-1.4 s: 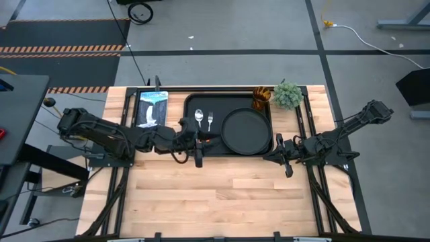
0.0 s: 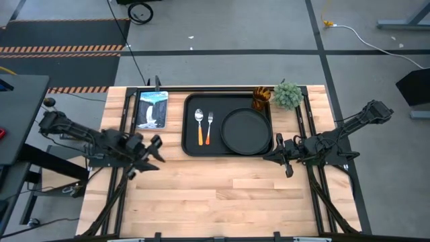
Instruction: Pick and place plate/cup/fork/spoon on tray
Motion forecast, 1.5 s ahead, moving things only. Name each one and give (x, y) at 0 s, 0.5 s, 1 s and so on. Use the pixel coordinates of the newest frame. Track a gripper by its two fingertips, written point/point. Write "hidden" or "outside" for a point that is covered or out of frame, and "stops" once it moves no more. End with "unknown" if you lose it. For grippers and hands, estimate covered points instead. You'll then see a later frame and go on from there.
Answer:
robot's left gripper: (165, 161)/(159, 168) (152, 166)/(145, 172) stops

